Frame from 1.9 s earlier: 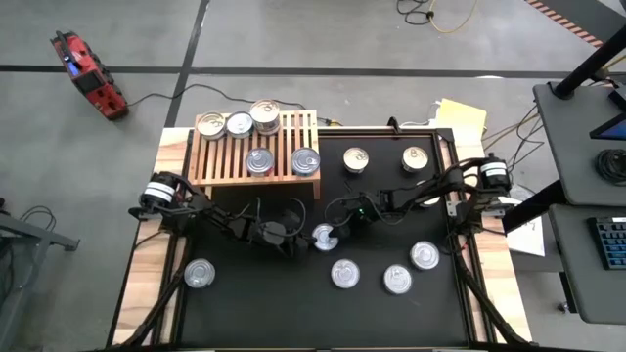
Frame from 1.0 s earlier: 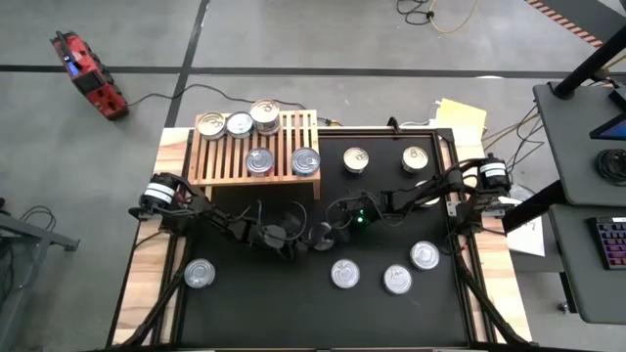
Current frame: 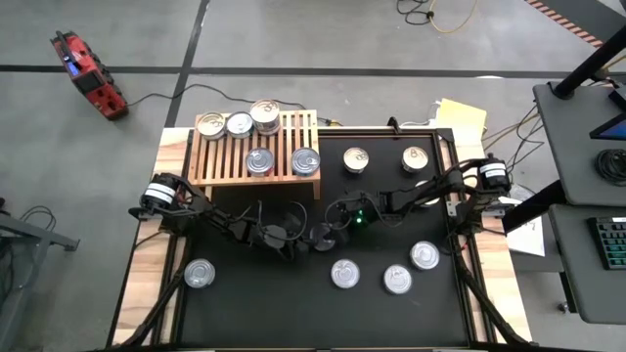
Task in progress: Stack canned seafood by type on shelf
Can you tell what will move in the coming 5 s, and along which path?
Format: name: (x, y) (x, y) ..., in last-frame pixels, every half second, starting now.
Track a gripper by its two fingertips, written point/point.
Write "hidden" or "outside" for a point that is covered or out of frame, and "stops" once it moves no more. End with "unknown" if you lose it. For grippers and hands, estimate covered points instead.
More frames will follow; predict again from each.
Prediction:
silver-topped seafood can: (324, 237) (324, 237) (324, 231) (327, 204) (325, 173) (309, 136) (305, 128) (301, 120) (299, 118) (300, 122) (301, 123)
right gripper: (318, 224)/(327, 247) (318, 224)/(327, 247) (320, 218)/(328, 241) (325, 191)/(332, 212) (325, 161)/(332, 179) (311, 126)/(316, 140) (307, 118)/(312, 133) (303, 110)/(308, 126) (301, 109)/(307, 126) (302, 112)/(307, 130) (304, 113)/(309, 131)

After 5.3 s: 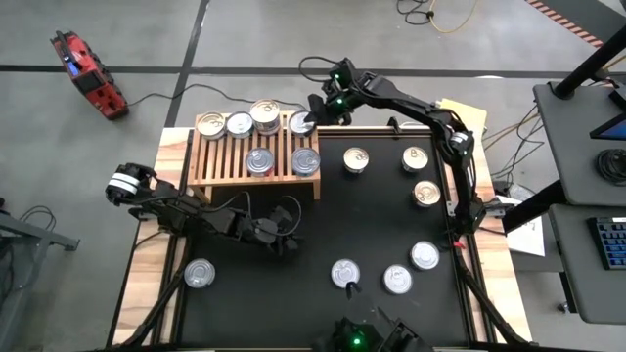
left gripper: (302, 242)/(292, 256) (302, 242)/(292, 256) (302, 242)/(292, 256) (302, 242)/(292, 256) (302, 242)/(292, 256) (302, 242)/(292, 256) (302, 242)/(292, 256) (302, 242)/(292, 256) (301, 245)/(291, 259) (294, 261)/(278, 275) (275, 283)/(254, 292)
right gripper: (305, 113)/(310, 131) (312, 106)/(317, 116) (314, 109)/(318, 114) (309, 119)/(313, 124) (306, 120)/(310, 125) (304, 120)/(309, 129) (301, 120)/(306, 131) (299, 119)/(305, 132) (298, 111)/(304, 121) (309, 113)/(315, 119) (318, 133)/(324, 137)

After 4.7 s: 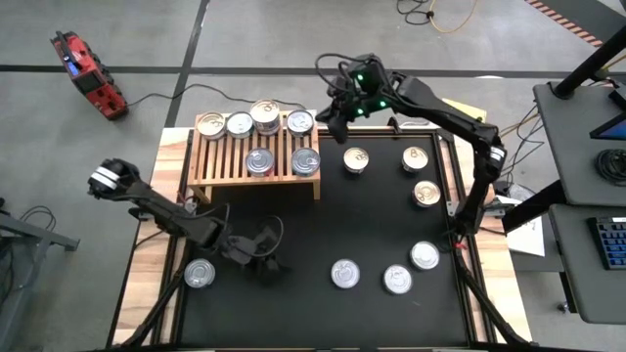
blue-labelled seafood can: (200, 274) (200, 274) (200, 274) (200, 274) (200, 274) (205, 274) (232, 273) (264, 269) (272, 263) stops
left gripper: (290, 270)/(270, 284) (266, 291)/(243, 297) (231, 287)/(201, 291) (221, 278)/(190, 276) (216, 276)/(186, 268) (220, 278)/(191, 266) (247, 275)/(219, 270) (276, 262)/(253, 277) (281, 253)/(263, 276) (267, 253)/(244, 274) (259, 254)/(245, 272)
right gripper: (316, 117)/(322, 122) (319, 144)/(326, 148) (317, 153)/(323, 156) (315, 153)/(321, 157) (314, 155)/(320, 159) (312, 156)/(318, 160) (312, 157)/(318, 161) (316, 167)/(322, 172) (331, 199)/(335, 208) (319, 210)/(331, 224) (319, 226)/(330, 240)

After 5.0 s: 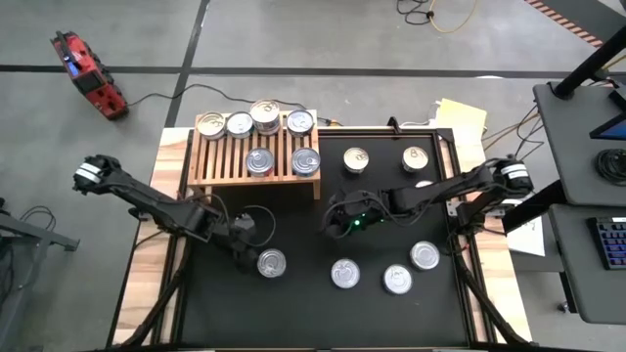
left gripper: (259, 254)/(245, 272) (261, 254)/(245, 272) (262, 254)/(245, 272) (257, 254)/(242, 271) (262, 253)/(248, 268) (265, 255)/(254, 266) (266, 255)/(256, 265) (265, 255)/(257, 265) (267, 254)/(259, 266) (275, 250)/(265, 271) (281, 252)/(269, 272)
right gripper: (319, 226)/(330, 240) (299, 234)/(312, 252) (279, 243)/(294, 265) (272, 250)/(287, 273) (271, 251)/(286, 275) (273, 250)/(286, 274) (276, 252)/(287, 275) (278, 254)/(289, 276) stops

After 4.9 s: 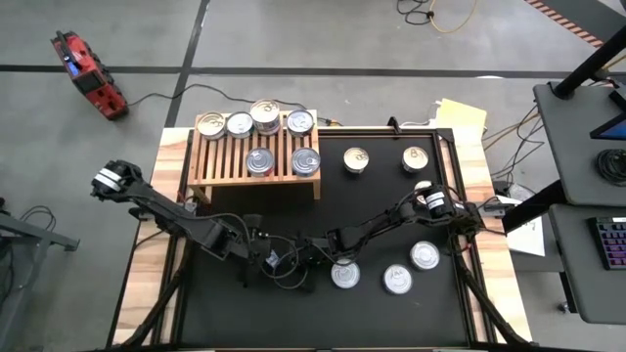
blue-labelled seafood can: (274, 261) (277, 265) (282, 268) (282, 266) (284, 264) (285, 264) (281, 248) (278, 207) (281, 182) (299, 182) (313, 168)
left gripper: (281, 251)/(268, 272) (283, 253)/(271, 274) (288, 256)/(274, 277) (288, 255)/(274, 276) (289, 254)/(276, 276) (290, 256)/(282, 273) (286, 240)/(281, 256) (280, 198)/(281, 214) (280, 175)/(285, 188) (297, 174)/(303, 188) (309, 159)/(314, 177)
right gripper: (280, 256)/(291, 277) (280, 256)/(291, 277) (281, 254)/(289, 280) (280, 252)/(288, 278) (278, 251)/(291, 274) (279, 251)/(292, 273) (287, 234)/(296, 260) (300, 196)/(308, 221) (319, 170)/(324, 190) (325, 154)/(326, 172) (330, 145)/(330, 174)

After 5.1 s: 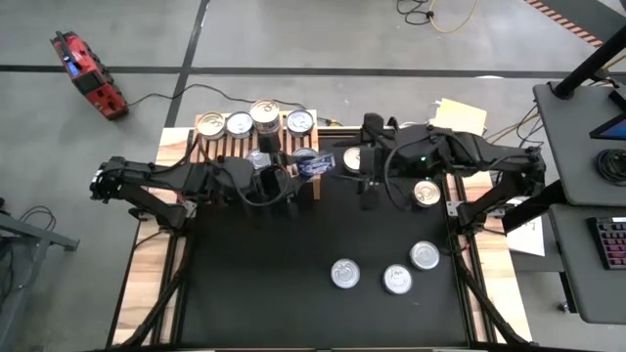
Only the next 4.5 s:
blue-labelled seafood can: (316, 165) (319, 167) (326, 167) (323, 162) (324, 161) (324, 159) (319, 144) (314, 129) (308, 121) (302, 118)
left gripper: (312, 156)/(316, 175) (314, 158)/(318, 176) (322, 157)/(324, 177) (318, 153)/(321, 173) (319, 152)/(322, 172) (320, 148)/(321, 166) (314, 128)/(315, 143) (308, 108)/(309, 121) (294, 92)/(294, 103) (274, 80)/(273, 89)
right gripper: (332, 144)/(331, 175) (330, 145)/(329, 175) (327, 150)/(328, 177) (324, 148)/(327, 173) (320, 151)/(323, 172) (312, 152)/(316, 170) (308, 137)/(312, 154) (304, 122)/(307, 139) (298, 114)/(301, 131) (291, 111)/(294, 127)

